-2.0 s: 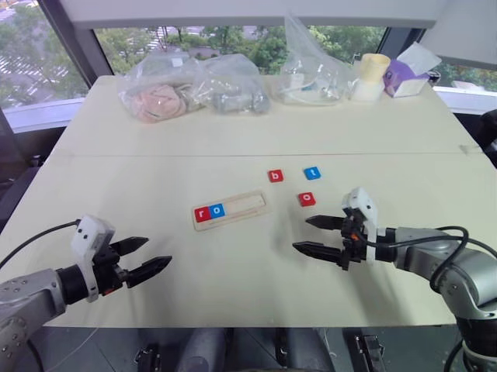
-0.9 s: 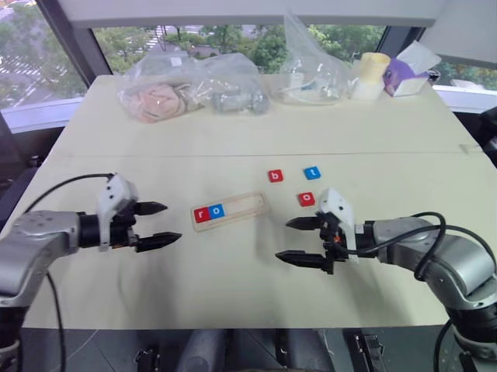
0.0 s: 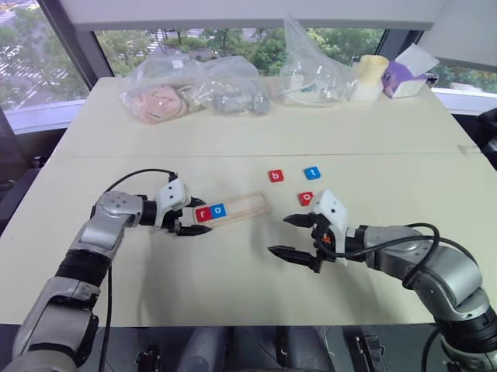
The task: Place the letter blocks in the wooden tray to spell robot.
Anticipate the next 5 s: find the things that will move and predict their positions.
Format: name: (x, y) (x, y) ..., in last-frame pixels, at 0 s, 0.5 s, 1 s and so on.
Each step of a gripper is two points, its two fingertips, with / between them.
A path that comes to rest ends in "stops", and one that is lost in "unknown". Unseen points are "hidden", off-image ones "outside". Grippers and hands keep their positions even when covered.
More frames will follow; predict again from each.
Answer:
wooden tray: (232, 211) (245, 232) (252, 232) (249, 233) (245, 234) (242, 233) stops
red letter r block: (203, 214) (214, 229) (222, 228) (219, 229) (215, 230) (212, 230) stops
blue letter o block: (218, 211) (230, 229) (238, 229) (235, 230) (231, 230) (227, 230) stops
red letter b block: (276, 176) (276, 177) (278, 177) (275, 177) (271, 176) (267, 176) (262, 175) (300, 164) (314, 208) (310, 223) (311, 224)
red letter o block: (306, 198) (307, 200) (308, 200) (305, 199) (302, 199) (298, 198) hidden (296, 197) stops
blue letter t block: (312, 173) (311, 174) (314, 174) (311, 174) hidden (302, 171) stops
left gripper: (207, 203)/(213, 229) (220, 218)/(220, 246) (229, 216)/(226, 245) (222, 216)/(221, 246) (203, 194)/(207, 225) (179, 174)/(198, 197) (174, 173)/(196, 192) (191, 180)/(211, 203) (206, 187)/(224, 211) (209, 199)/(223, 226) (209, 217)/(219, 252)
right gripper: (283, 219)/(268, 248) (290, 216)/(274, 243) (292, 222)/(275, 249) (293, 211)/(275, 237) (285, 180)/(263, 196) (274, 169)/(256, 178) (267, 170)/(254, 177) (302, 159)/(291, 165) (318, 204)/(305, 208) (323, 210)/(301, 224) (324, 207)/(310, 234)

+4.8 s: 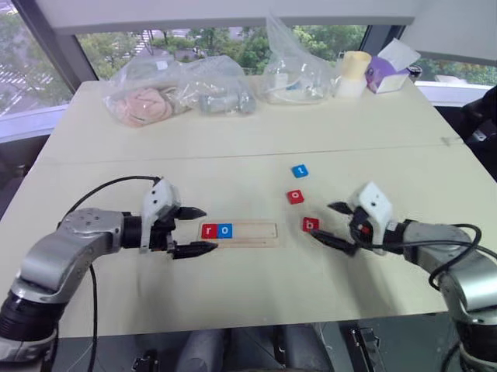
red letter b block: (311, 225) (311, 224) (286, 209) (252, 223) (241, 228) stops
red letter o block: (295, 197) (295, 196) (293, 196) (295, 195) (295, 195) (294, 195) (296, 195) (295, 195) (300, 193) (309, 207) (317, 223)
left gripper: (207, 214)/(218, 246) (210, 222)/(219, 261) (193, 219)/(205, 253) (184, 222)/(196, 254) (182, 223)/(197, 253) (183, 221)/(198, 251) (193, 200)/(211, 228) (207, 188)/(227, 212) (212, 198)/(227, 227) (228, 214)/(239, 248) (234, 221)/(242, 257)
right gripper: (327, 205)/(309, 232) (321, 208)/(311, 238) (293, 200)/(286, 220) (257, 215)/(255, 232) (245, 219)/(243, 236) (238, 208)/(235, 238) (287, 164)/(266, 187) (293, 183)/(276, 199) (299, 184)/(287, 195) (312, 202)/(300, 209) (327, 203)/(308, 213)

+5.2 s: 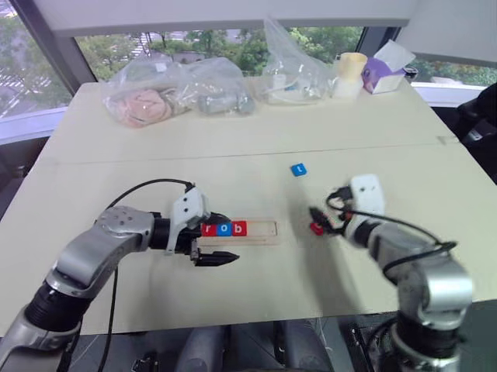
red letter o block: (318, 226) (318, 226) (316, 226) (305, 225) (264, 216) (258, 221) (257, 224) (256, 228) (254, 228) stops
left gripper: (231, 220)/(240, 257) (217, 222)/(223, 260) (221, 221)/(227, 258) (218, 221)/(225, 257) (206, 218)/(214, 252) (205, 216)/(214, 249) (204, 217)/(213, 250) (203, 218)/(211, 252) (205, 202)/(218, 233) (210, 175)/(228, 203) (211, 181)/(229, 208)
right gripper: (332, 195)/(310, 208) (339, 209)/(334, 243) (317, 203)/(319, 234) (306, 217)/(308, 233) (267, 207)/(264, 224) (263, 209)/(258, 227) (269, 197)/(261, 220) (275, 185)/(263, 214) (288, 176)/(274, 201) (303, 159)/(285, 174) (298, 162)/(287, 172)

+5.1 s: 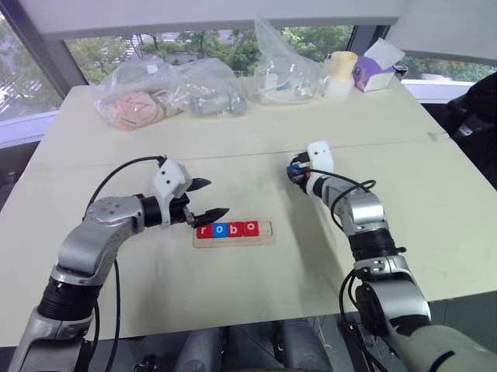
blue letter t block: (294, 170) (316, 207) (302, 221) (304, 224) (304, 225) (298, 224) (273, 221) (273, 223) (270, 227) (267, 229) (266, 230)
left gripper: (211, 182)/(229, 209) (238, 202)/(248, 236) (238, 205)/(248, 239) (230, 210)/(238, 246) (224, 215)/(229, 254) (222, 216)/(229, 254) (217, 216)/(225, 251) (218, 214)/(227, 249) stops
right gripper: (297, 163)/(287, 172) (321, 204)/(308, 209) (308, 218)/(294, 222) (312, 211)/(297, 231) (309, 209)/(310, 239) (301, 216)/(302, 232) (277, 211)/(276, 229) (277, 214)/(276, 231) (273, 218)/(274, 235) (268, 216)/(268, 242) (266, 209)/(263, 242)

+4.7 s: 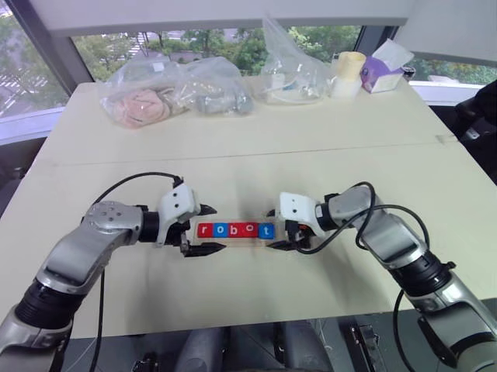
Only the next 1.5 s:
right gripper: (266, 215)/(266, 246) (265, 205)/(262, 240) (267, 201)/(263, 236) (274, 190)/(268, 224)

